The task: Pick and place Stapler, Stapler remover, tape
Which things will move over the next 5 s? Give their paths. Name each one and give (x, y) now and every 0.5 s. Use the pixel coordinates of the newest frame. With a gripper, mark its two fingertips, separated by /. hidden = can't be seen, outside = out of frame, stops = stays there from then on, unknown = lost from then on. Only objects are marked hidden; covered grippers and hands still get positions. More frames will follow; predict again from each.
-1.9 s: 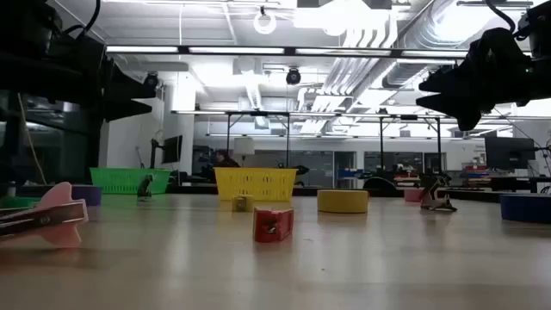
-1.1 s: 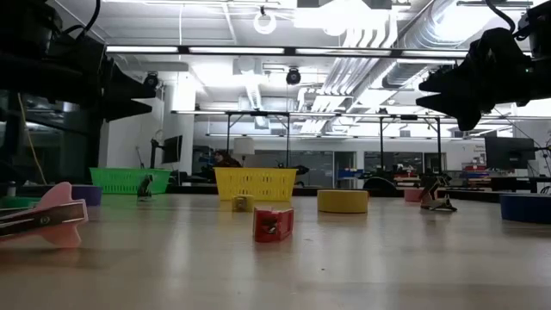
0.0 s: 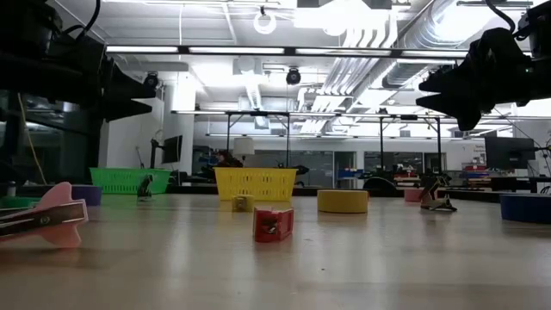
pink tape roll: (416, 195) (416, 195) (416, 195) (416, 195) (416, 195) (416, 195) (416, 195) (416, 195) (417, 195) (412, 192) (373, 175)
robot's right gripper: (418, 90)/(416, 103) (418, 90)/(416, 103) (417, 89)/(416, 104) (426, 117)/(435, 127) (401, 131)/(415, 137) (395, 168)/(412, 170) (400, 185)/(416, 183) (400, 196)/(416, 194) (408, 197)/(415, 196) (407, 199)/(409, 199) (356, 168)/(358, 169)

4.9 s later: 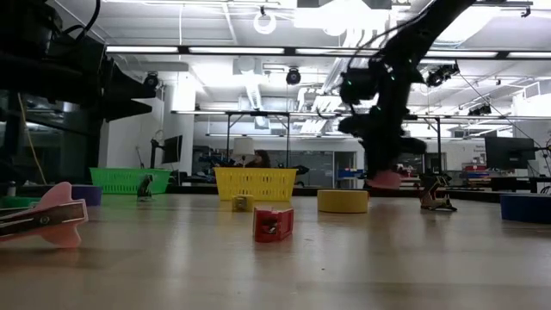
pink tape roll: (384, 180) (331, 153) (289, 147) (272, 164) (269, 181) (269, 191) stops
robot's right gripper: (369, 178)/(371, 179) (314, 138)/(315, 140) (278, 141)/(279, 143) (267, 164)/(270, 165) (262, 172)/(266, 173) (259, 170)/(267, 174) (250, 136)/(259, 141) (264, 145)/(274, 148) (259, 162)/(269, 165) (261, 181)/(272, 183) (259, 187)/(269, 190)

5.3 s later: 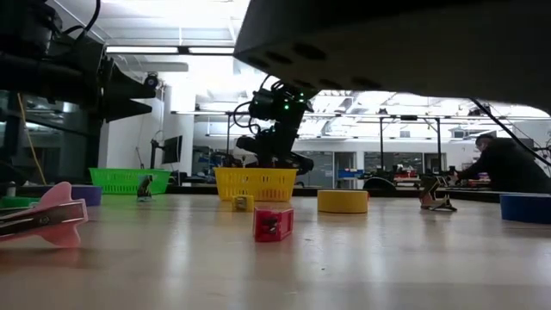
robot's right gripper: (262, 186)/(267, 187) (265, 184)/(267, 185) (254, 182)/(267, 185) (258, 192)/(270, 194) (256, 184)/(257, 184) (252, 183)/(260, 185) (244, 177)/(257, 181) (235, 168)/(247, 172) (224, 161)/(237, 167) (231, 160)/(244, 166) (255, 166)/(267, 168)

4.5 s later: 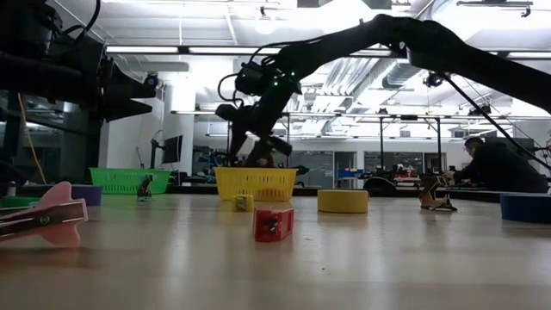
robot's left gripper: (152, 111)/(155, 96) (152, 111)/(155, 96) (152, 111)/(155, 97) (152, 111)/(155, 97) (152, 111)/(155, 97) (152, 111)/(155, 97) (152, 110)/(155, 96) (157, 79)/(154, 59) (170, 88)/(169, 68) (219, 103)/(224, 85) (233, 135)/(246, 124)
robot's right gripper: (231, 160)/(244, 166) (255, 166)/(267, 168) (252, 174)/(264, 178) (268, 151)/(279, 154) (312, 127)/(323, 128) (342, 107)/(352, 114) (366, 80)/(366, 85) stops

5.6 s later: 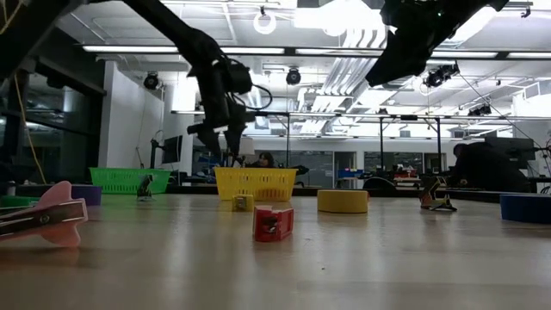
light blue tape roll: hidden hidden hidden hidden (231, 161) (243, 154) (238, 162) (233, 172) (233, 177) (234, 182) hidden
robot's left gripper: (221, 160)/(237, 158) (222, 176)/(239, 174) (220, 189)/(237, 188) (223, 192)/(232, 191) (224, 181)/(226, 181) (246, 152)/(247, 152) (232, 167)/(233, 167) (231, 175)/(233, 175) (231, 175)/(233, 175) (233, 175)/(236, 174) (231, 169)/(237, 168)

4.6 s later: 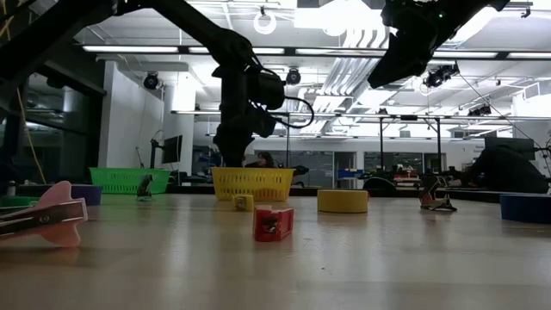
purple tape roll: (81, 195) (81, 195) (81, 195) (81, 195) (81, 195) (81, 195) (94, 189) (161, 157) (227, 125) (234, 149) (235, 161)
robot's left gripper: (233, 175)/(236, 174) (232, 163)/(238, 162) (200, 125)/(207, 122) (108, 128)/(125, 125) (78, 152)/(101, 151) (76, 187)/(98, 189) (79, 199)/(85, 200) (132, 174)/(134, 174) (234, 126)/(235, 125) (233, 156)/(232, 156) (241, 165)/(240, 165)

